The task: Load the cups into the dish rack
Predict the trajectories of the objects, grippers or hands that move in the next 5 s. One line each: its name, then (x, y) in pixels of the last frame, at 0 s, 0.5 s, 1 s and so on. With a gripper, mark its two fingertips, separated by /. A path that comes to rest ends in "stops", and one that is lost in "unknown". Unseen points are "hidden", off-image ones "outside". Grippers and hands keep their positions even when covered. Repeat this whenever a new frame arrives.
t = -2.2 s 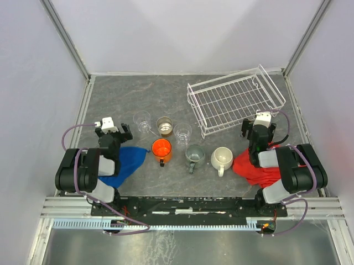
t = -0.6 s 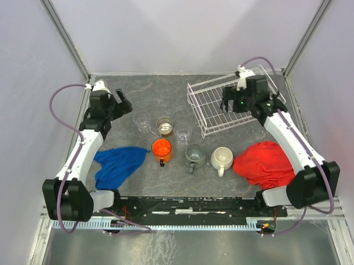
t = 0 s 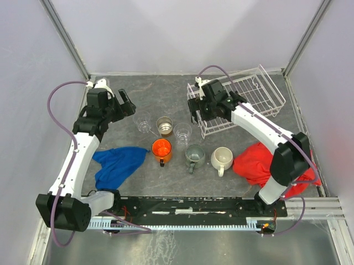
white wire dish rack: (236, 100) (236, 100) (238, 101) (241, 102) stops
robot's left gripper: (118, 113)/(135, 106) (116, 115)/(134, 108) (116, 115)/(134, 108) (116, 115)/(134, 108) (117, 117)/(135, 111) (117, 121)/(134, 113) (121, 128)/(138, 119) (137, 126)/(156, 122) (133, 126)/(152, 121) stops
robot's right gripper: (193, 120)/(210, 115) (192, 113)/(202, 111) (195, 112)/(198, 111) (195, 105)/(195, 105) (194, 101)/(204, 103) (196, 94)/(209, 96) (183, 115)/(197, 113) (193, 134)/(205, 133) (185, 132)/(197, 134) (186, 135)/(192, 136) (190, 136)/(190, 136)

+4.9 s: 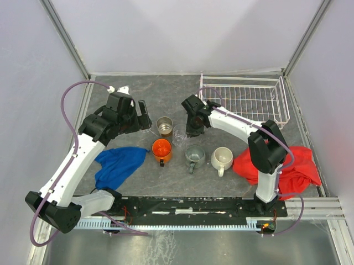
clear plastic cup: (180, 135) (181, 129) (187, 110) (187, 103) (182, 105) (182, 102) (185, 97) (196, 84) (211, 81) (218, 88) (217, 95)
robot's left gripper: (132, 127)/(151, 122) (147, 122)/(164, 118) (167, 120)/(176, 109) (172, 112)/(178, 99) (175, 107)/(181, 95) (176, 106)/(181, 93) (178, 99)/(182, 89) (181, 77)/(189, 69) (209, 79)/(222, 77) (207, 79)/(221, 80) (211, 87)/(224, 90)
robot's right gripper: (190, 136)/(190, 136) (193, 128)/(193, 128) (195, 117)/(195, 117) (193, 111)/(193, 111) (186, 115)/(186, 115) (185, 110)/(185, 110) (186, 106)/(185, 108) (200, 105)/(201, 115) (219, 119)/(229, 125) (229, 128)/(241, 132) (233, 128)/(246, 132)

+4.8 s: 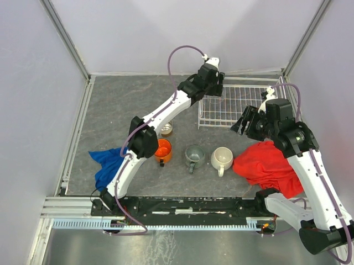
clear plastic cup: (217, 93) (218, 97) (217, 100) (215, 101) (215, 102) (215, 102) (215, 102) (215, 102) (215, 102) (213, 100) (209, 95)
robot's left gripper: (209, 87)/(222, 89) (211, 91)/(224, 94) (209, 95)/(222, 98) (208, 98)/(221, 102) (207, 99)/(221, 102) (207, 100)/(222, 105) (206, 92)/(224, 96) (177, 71)/(198, 70) (150, 72)/(173, 68) (141, 74)/(164, 70) (137, 78)/(160, 73)
robot's right gripper: (232, 127)/(245, 132) (234, 128)/(247, 132) (235, 128)/(249, 132) (236, 128)/(249, 132) (235, 128)/(248, 132) (235, 129)/(248, 133) (234, 128)/(247, 131) (231, 117)/(231, 117) (221, 108)/(221, 108) (219, 109)/(219, 109) (214, 103)/(214, 103)

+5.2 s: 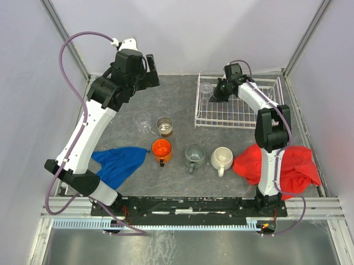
clear plastic cup: (142, 121) (142, 121) (142, 121) (142, 121) (143, 121) (144, 112) (156, 94) (167, 87) (169, 89) (171, 91) (172, 91)
robot's left gripper: (133, 81)/(155, 76) (127, 99)/(148, 94) (119, 114)/(136, 108) (127, 120)/(136, 118) (131, 123)/(138, 121) (137, 122)/(137, 122) (147, 88)/(147, 88) (163, 92)/(163, 92) (166, 97)/(166, 96) stops
robot's right gripper: (210, 101)/(210, 101) (208, 100)/(208, 100) (217, 93)/(222, 95) (228, 94)/(233, 98) (230, 93)/(236, 97) (229, 94)/(235, 99) (220, 92)/(226, 105) (207, 91)/(203, 107) (195, 87)/(190, 103) (186, 83)/(182, 99) (179, 84)/(176, 99)

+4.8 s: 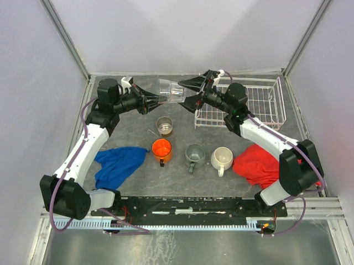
clear plastic cup: (172, 92) (172, 91) (174, 93) (201, 89) (214, 91) (219, 89) (224, 88) (227, 87) (227, 89) (226, 90) (224, 90)
robot's left gripper: (167, 99)/(167, 99) (167, 99)/(167, 98) (163, 105)/(165, 94) (151, 110)/(155, 100) (144, 116)/(151, 106) (144, 115)/(151, 106) (143, 112)/(150, 103) (142, 112)/(149, 103) (140, 112)/(147, 103) (138, 113)/(146, 104) (138, 115)/(146, 106)
robot's right gripper: (179, 83)/(176, 99) (178, 84)/(176, 96) (181, 86)/(179, 98) (207, 82)/(211, 93) (215, 84)/(226, 91) (221, 79)/(233, 84) (222, 78)/(235, 81) (225, 80)/(238, 82) (224, 82)/(237, 84) (220, 88)/(233, 88) (220, 85)/(233, 86)

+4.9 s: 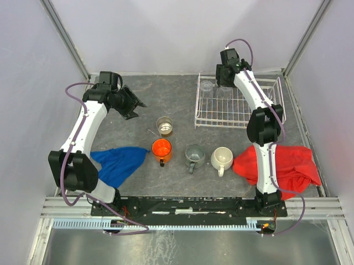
robot's left gripper: (138, 115)/(146, 106) (138, 116)/(146, 107) (138, 115)/(145, 106) (138, 115)/(145, 106) (138, 116)/(145, 107) (138, 116)/(146, 108) (136, 125)/(144, 118) (142, 131)/(151, 127) (153, 122)/(161, 120) (156, 125)/(160, 124) (158, 122)/(158, 122)
robot's right gripper: (220, 86)/(233, 86) (218, 84)/(231, 84) (218, 84)/(231, 84) (218, 84)/(232, 85) (217, 85)/(232, 85) (217, 85)/(233, 85) (222, 85)/(239, 86) (230, 97)/(248, 98) (237, 109)/(256, 110) (237, 110)/(256, 111) (224, 115)/(240, 116)

